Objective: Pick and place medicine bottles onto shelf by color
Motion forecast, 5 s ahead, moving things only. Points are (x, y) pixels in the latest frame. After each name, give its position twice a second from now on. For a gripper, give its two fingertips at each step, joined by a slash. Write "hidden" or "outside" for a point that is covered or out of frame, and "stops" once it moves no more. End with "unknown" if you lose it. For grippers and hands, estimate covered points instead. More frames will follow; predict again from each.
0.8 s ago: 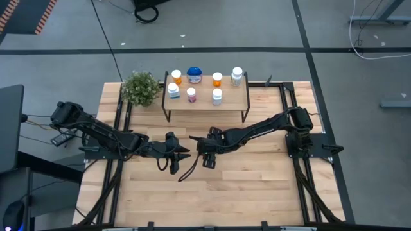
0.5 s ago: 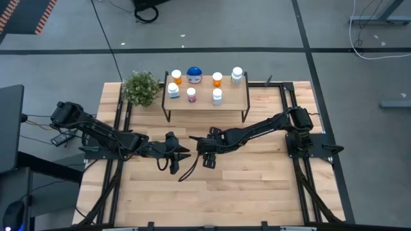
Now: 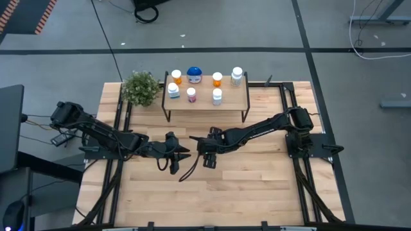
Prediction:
robot's right gripper: (204, 153)/(207, 144) (206, 153)/(208, 143) (212, 150)/(214, 140) (225, 124)/(229, 114) (233, 103)/(238, 95) (233, 99)/(239, 92) (232, 99)/(240, 93) (232, 100)/(241, 92) (235, 96)/(244, 88) (239, 106)/(248, 95) (243, 107)/(252, 96)

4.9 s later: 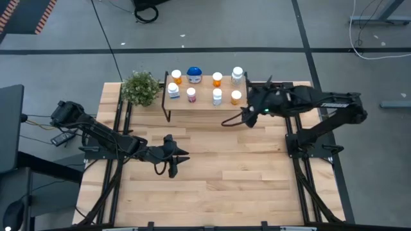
robot's left gripper: (189, 154)/(190, 158) (189, 153)/(190, 157) (190, 148)/(191, 152) (177, 132)/(177, 132) (167, 128)/(167, 128) (166, 128)/(166, 128) (168, 130)/(168, 130) (169, 125)/(169, 125) (169, 128)/(169, 129) stops
robot's right gripper: (240, 108)/(249, 97) (252, 119)/(260, 108) (257, 130)/(264, 118) (262, 132)/(267, 122) (261, 131)/(261, 130) (253, 132)/(253, 132) (249, 126)/(249, 126) stops

